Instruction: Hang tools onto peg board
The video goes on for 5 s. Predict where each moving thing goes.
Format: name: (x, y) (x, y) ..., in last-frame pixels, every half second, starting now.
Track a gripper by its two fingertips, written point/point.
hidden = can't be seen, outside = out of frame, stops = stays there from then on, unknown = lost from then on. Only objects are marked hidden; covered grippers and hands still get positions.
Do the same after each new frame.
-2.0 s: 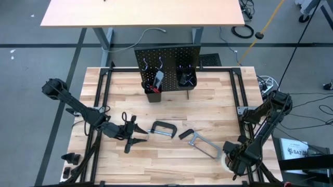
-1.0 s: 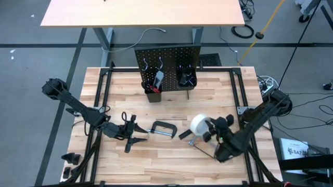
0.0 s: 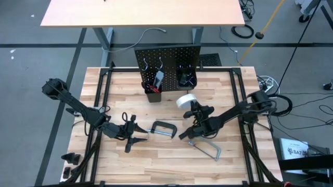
white tape roll: (186, 101) (186, 96) (183, 91) (181, 88) stops
robot's left gripper: (148, 133)/(147, 140) (148, 133)/(147, 140) (148, 133)/(147, 140) (148, 133)/(147, 140) (148, 133)/(147, 140) (148, 133)/(147, 140) (148, 133)/(147, 140) (148, 133)/(147, 140) (148, 134)/(147, 140) (147, 137)/(145, 144) (155, 133)/(154, 140)
robot's right gripper: (192, 100)/(194, 100) (191, 95)/(193, 95) (188, 90)/(190, 90) (189, 87)/(191, 87) (188, 86)/(191, 86) (187, 86)/(191, 86) (186, 86)/(192, 86) (185, 88)/(192, 87) (183, 95)/(189, 92) (175, 125)/(178, 118) (177, 140)/(179, 133)

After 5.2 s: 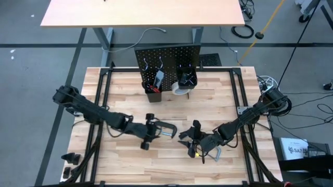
black C-clamp: (163, 129) (163, 129) (163, 129) (163, 130) (164, 127) (164, 121) (163, 114) (161, 102) (157, 90) (154, 78) (154, 73)
robot's left gripper: (161, 129)/(160, 136) (164, 121)/(162, 127) (162, 121)/(161, 126) (161, 123)/(160, 127) (162, 121)/(161, 124) (163, 120)/(162, 124) (160, 106)/(160, 110) (153, 92)/(154, 96) (150, 82)/(151, 86) (145, 69)/(146, 72) (147, 65)/(147, 69)
robot's right gripper: (178, 141)/(180, 134) (180, 146)/(181, 139) (180, 146)/(182, 139) (180, 146)/(182, 139) (180, 146)/(182, 139) (180, 146)/(182, 139) (181, 148)/(182, 140) (181, 147)/(182, 140) (181, 147)/(182, 139) (180, 145)/(182, 138) (180, 144)/(181, 136)

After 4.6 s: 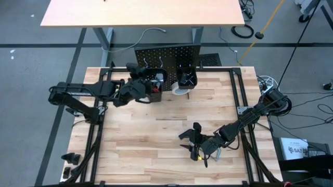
black C-clamp: (153, 75) (154, 73) (144, 83) (147, 78) (150, 70) (154, 71) (154, 70) (154, 69) stops
robot's left gripper: (146, 68)/(146, 72) (146, 65)/(146, 68) (135, 75)/(136, 78) (140, 69)/(142, 72) (144, 64)/(145, 67) (148, 64)/(149, 67) (146, 61)/(147, 63) stops
robot's right gripper: (180, 145)/(181, 137) (180, 143)/(181, 136) (181, 142)/(182, 134) (179, 138)/(181, 131) stops

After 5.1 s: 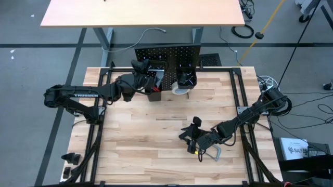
black C-clamp: (155, 67) (156, 68) (157, 70) (157, 72) (157, 73) (157, 74) (157, 76) (154, 76) (151, 73) (151, 72) (154, 74)
robot's left gripper: (149, 61)/(149, 64) (150, 63)/(150, 67) (151, 64)/(152, 68) (151, 67)/(151, 71) (152, 67)/(152, 71) (151, 68)/(151, 72) (152, 70)/(152, 74) (148, 68)/(148, 73) (144, 65)/(144, 69) (145, 66)/(146, 70) (147, 67)/(147, 71)
robot's right gripper: (179, 137)/(181, 130) (179, 137)/(181, 130) (179, 137)/(181, 130) (179, 137)/(181, 130) (179, 137)/(181, 130) (179, 137)/(181, 130) (179, 137)/(181, 130) (174, 131)/(176, 123) (173, 101)/(178, 93) (167, 83)/(167, 82) (164, 76)/(164, 76)

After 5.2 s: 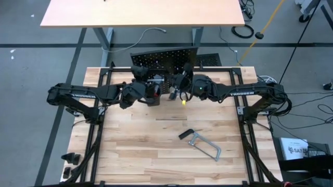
robot's left gripper: (148, 68)/(149, 72) (146, 65)/(147, 71) (144, 61)/(145, 67) (144, 61)/(146, 67) (143, 62)/(146, 68) (141, 63)/(144, 69) (139, 64)/(143, 71) (137, 66)/(142, 73) (127, 68)/(133, 75) (130, 83)/(135, 91) (140, 85)/(144, 92)
robot's right gripper: (165, 75)/(165, 75) (165, 75)/(165, 75) (165, 76)/(165, 76) (165, 77)/(165, 77) (165, 78)/(165, 78) (165, 79)/(165, 79) (166, 80)/(166, 80) (166, 83)/(166, 83) (167, 87)/(167, 87) (172, 112)/(172, 112) (177, 131)/(177, 131)

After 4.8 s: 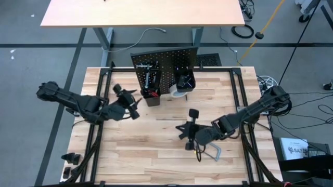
black C-clamp: (151, 77) (151, 77) (151, 77) (151, 77) (151, 77) (148, 76) (146, 75) (140, 72) (135, 79) (139, 83) (143, 84)
robot's left gripper: (137, 90)/(142, 97) (141, 79)/(144, 86) (143, 76)/(147, 82) (147, 75)/(151, 81) (148, 76)/(150, 78) (147, 76)/(148, 76) (147, 74)/(147, 75) (141, 74)/(142, 74) (133, 80)/(133, 81) (137, 82)/(138, 83) (141, 82)/(141, 82)
robot's right gripper: (176, 126)/(176, 126) (177, 133)/(177, 133) (177, 133)/(177, 133) (178, 132)/(178, 132) (178, 132)/(178, 132) (178, 132)/(178, 132) (178, 132)/(178, 132) (179, 132)/(179, 132) (183, 121)/(183, 121) (169, 91)/(169, 85) (155, 88)/(156, 79)

